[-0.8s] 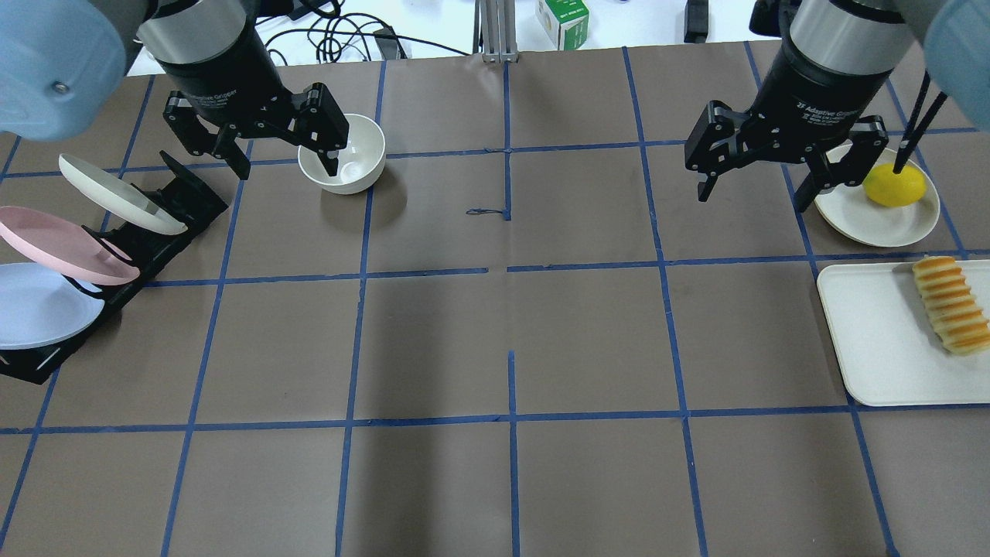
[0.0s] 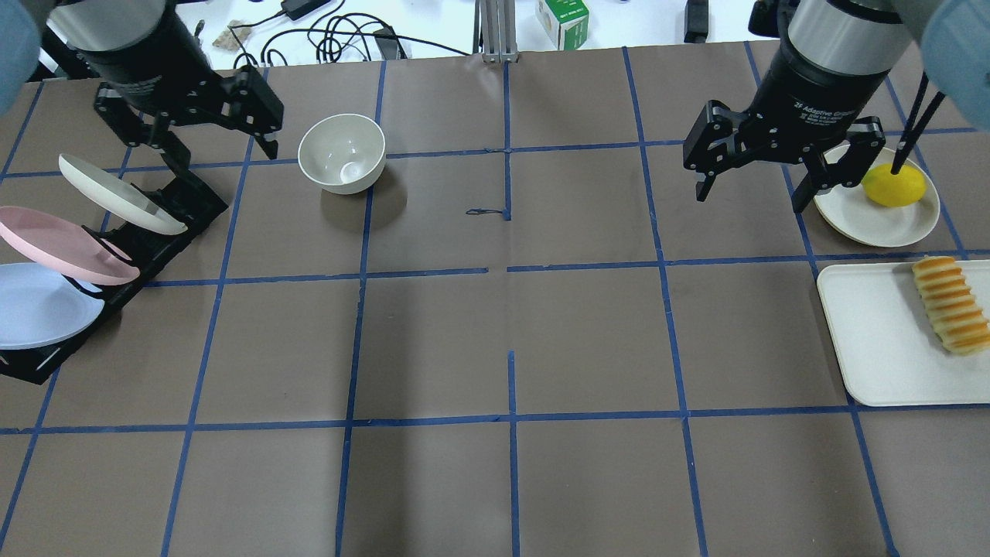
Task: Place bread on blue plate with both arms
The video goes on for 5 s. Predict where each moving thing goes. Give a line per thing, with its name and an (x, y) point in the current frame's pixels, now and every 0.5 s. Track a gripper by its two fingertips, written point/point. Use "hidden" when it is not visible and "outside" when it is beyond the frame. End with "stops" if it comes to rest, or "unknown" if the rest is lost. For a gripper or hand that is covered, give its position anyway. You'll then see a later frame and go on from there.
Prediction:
ridged bread loaf: (951, 305) (951, 305) (951, 305) (951, 305) (951, 305) (951, 305) (951, 305) (953, 308) (961, 296) (955, 265) (905, 235)
blue plate: (34, 305) (34, 305) (34, 305) (34, 305) (34, 305) (34, 305) (33, 302) (5, 302) (3, 333) (62, 291) (206, 226)
robot's left gripper: (192, 164)/(272, 155) (46, 176)/(126, 150) outside/(4, 195) outside outside outside outside outside outside outside (138, 252)/(138, 252)
robot's right gripper: (702, 196)/(790, 207) (732, 199)/(818, 210) (849, 204)/(930, 210) (919, 237)/(988, 234) (945, 264)/outside (929, 276)/(987, 273) (917, 288)/(972, 286) (924, 294)/(952, 294) (942, 281)/(955, 282) (941, 244)/(950, 245) (888, 214)/(898, 214)

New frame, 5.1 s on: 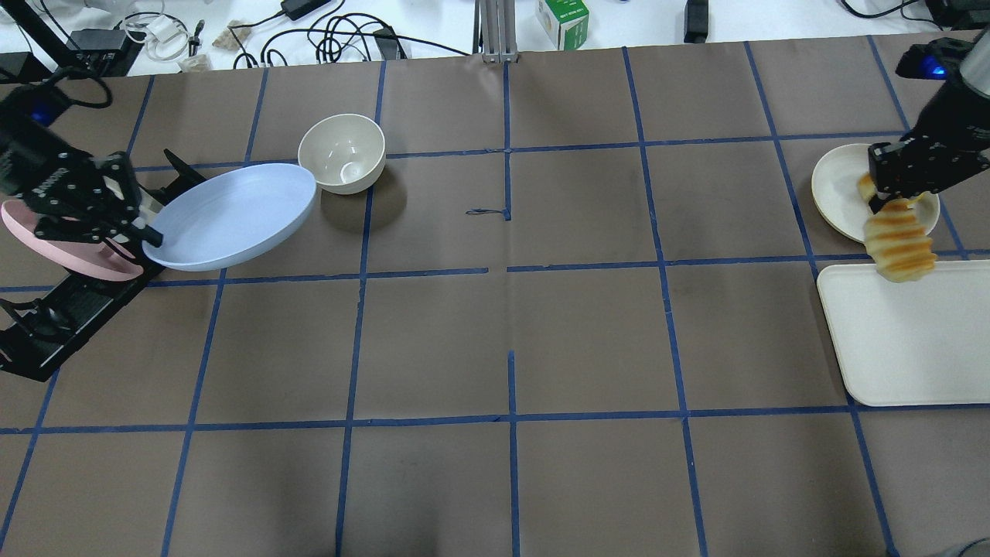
ridged bread loaf: (896, 231) (797, 226) (720, 227) (648, 232) (580, 254) (511, 277) (485, 289) (481, 284) stops
blue plate: (230, 217) (412, 239) (469, 265) (501, 286) stops
robot's left gripper: (164, 246)/(164, 246) (352, 246)/(352, 246) (440, 289)/(440, 289) (421, 279)/(439, 276) (342, 231)/(403, 222) (276, 207)/(353, 200) (273, 188)/(351, 181) stops
robot's right gripper: (872, 210)/(882, 211) (775, 205)/(785, 205) (703, 212)/(712, 213) (637, 208)/(645, 209) (545, 228)/(553, 228) (494, 256)/(502, 257) (480, 269)/(487, 270) (469, 261)/(504, 267) (484, 240)/(540, 250) (576, 191)/(641, 204) (683, 193)/(763, 194)

